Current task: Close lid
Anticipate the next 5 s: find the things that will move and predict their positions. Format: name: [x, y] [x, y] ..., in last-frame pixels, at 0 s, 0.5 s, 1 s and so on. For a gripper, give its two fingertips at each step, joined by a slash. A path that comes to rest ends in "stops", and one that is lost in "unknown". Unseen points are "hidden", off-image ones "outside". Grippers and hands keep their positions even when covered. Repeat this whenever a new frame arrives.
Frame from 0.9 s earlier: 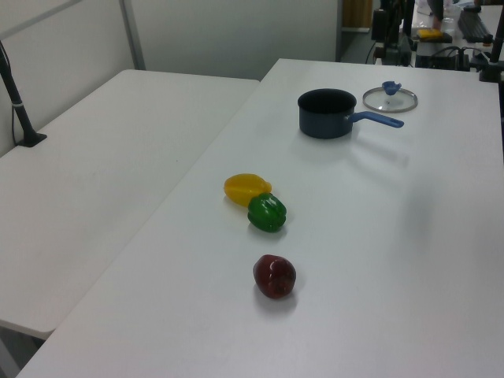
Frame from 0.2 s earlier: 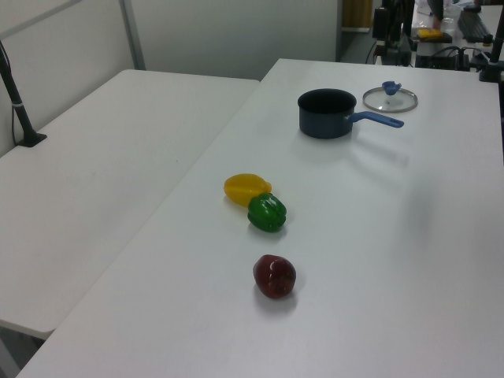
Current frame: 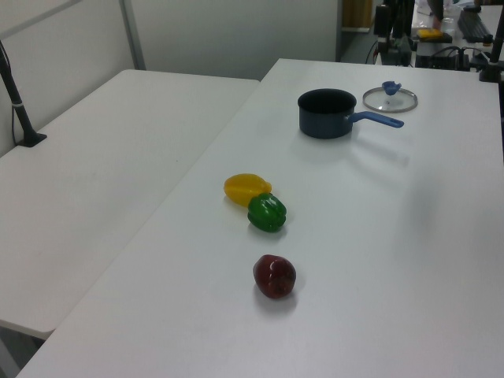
glass lid with blue knob: [390, 98] [390, 98] [390, 98] [390, 98] [390, 98] [390, 98] [390, 98] [392, 96] [382, 82] [347, 74] [326, 84]
gripper: [397, 38]/[383, 51] [409, 21]/[394, 33] [404, 29]/[386, 40] [407, 56]/[391, 67] [403, 70]/[388, 82] [400, 78]/[385, 90] [403, 84]/[387, 94] [400, 87]/[389, 92] [398, 68]/[385, 73] [356, 62]/[343, 68] [332, 72]/[320, 79]

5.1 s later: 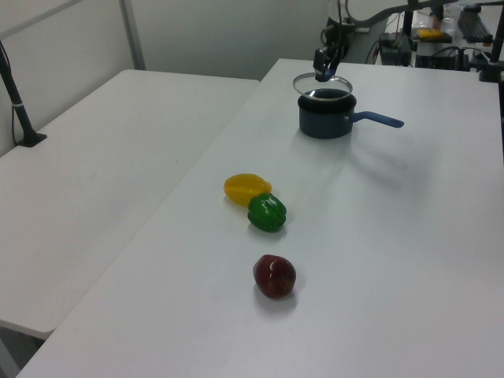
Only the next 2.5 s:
glass lid with blue knob: [323, 85] [324, 96] [326, 98] stops
gripper: [331, 75]/[320, 81] [330, 85]/[319, 92] [333, 87]/[322, 95] [335, 85]/[322, 95] [336, 74]/[318, 85] [341, 78]/[324, 94]

